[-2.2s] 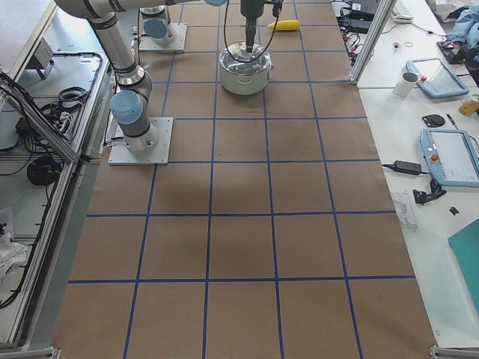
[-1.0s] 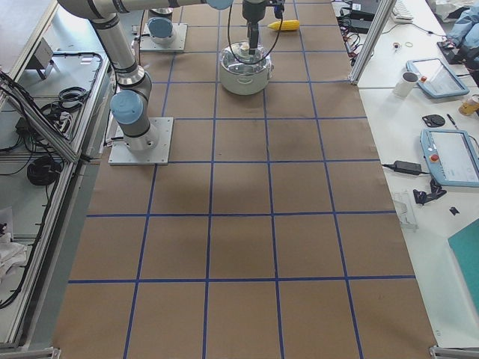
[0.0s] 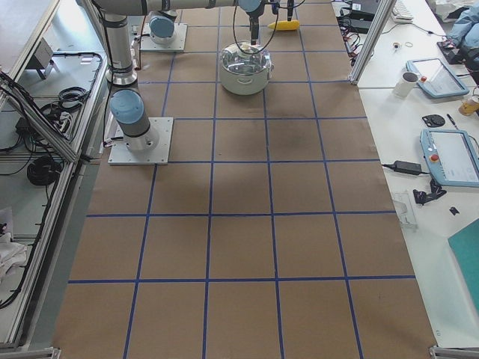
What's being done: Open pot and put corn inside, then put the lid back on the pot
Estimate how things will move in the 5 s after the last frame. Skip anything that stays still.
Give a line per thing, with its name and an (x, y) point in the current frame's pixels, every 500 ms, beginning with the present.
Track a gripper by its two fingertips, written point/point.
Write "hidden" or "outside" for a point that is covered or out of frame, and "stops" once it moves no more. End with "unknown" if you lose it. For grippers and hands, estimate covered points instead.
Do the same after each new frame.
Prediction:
yellow corn cob: (284, 25) (285, 23) (285, 20) (286, 17) (283, 9) (280, 2) (276, 7) (272, 13) (267, 19) (253, 34) (248, 40)
left gripper: (254, 45)/(254, 40) (252, 48)/(252, 43) (250, 51)/(250, 46) (248, 53)/(248, 49) (248, 50)/(248, 46) (248, 47)/(248, 44) (247, 50)/(247, 47) (247, 54)/(247, 51) (247, 58)/(247, 55) stops
right gripper: (290, 22)/(289, 17) (289, 21)/(289, 17) (289, 21)/(289, 17) (289, 19)/(289, 16) (286, 12)/(286, 8) (283, 4)/(283, 1) (279, 9)/(279, 6) (274, 15)/(274, 11) (269, 21)/(269, 17) (256, 36)/(256, 32) (250, 42)/(250, 39)

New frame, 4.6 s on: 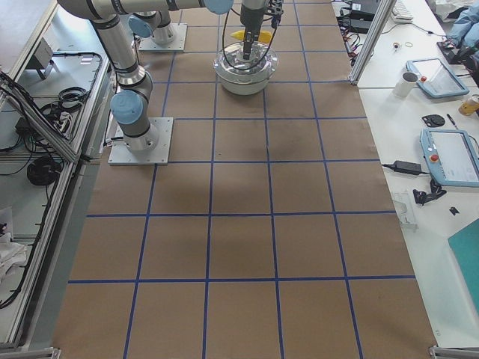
glass pot lid: (245, 61) (245, 61) (245, 61) (245, 61) (245, 61) (245, 59) (246, 55) (247, 49) (247, 48) (247, 52) (245, 55)
yellow corn cob: (251, 36) (248, 41) (244, 46) (244, 54) (245, 61) (245, 65) stops
left gripper: (246, 58)/(246, 55) (246, 58)/(246, 55) (246, 58)/(246, 55) (246, 58)/(246, 55) (246, 58)/(246, 55) (247, 56)/(247, 53) (247, 53)/(247, 50) (248, 47)/(248, 44) (248, 46)/(248, 43) (248, 49)/(248, 46) (247, 51)/(247, 48)
right gripper: (254, 38)/(254, 34) (250, 43)/(250, 39) (246, 48)/(246, 45) (247, 55)/(247, 51) (248, 61)/(248, 57) (249, 45)/(249, 41) (250, 31)/(250, 27) outside outside outside outside

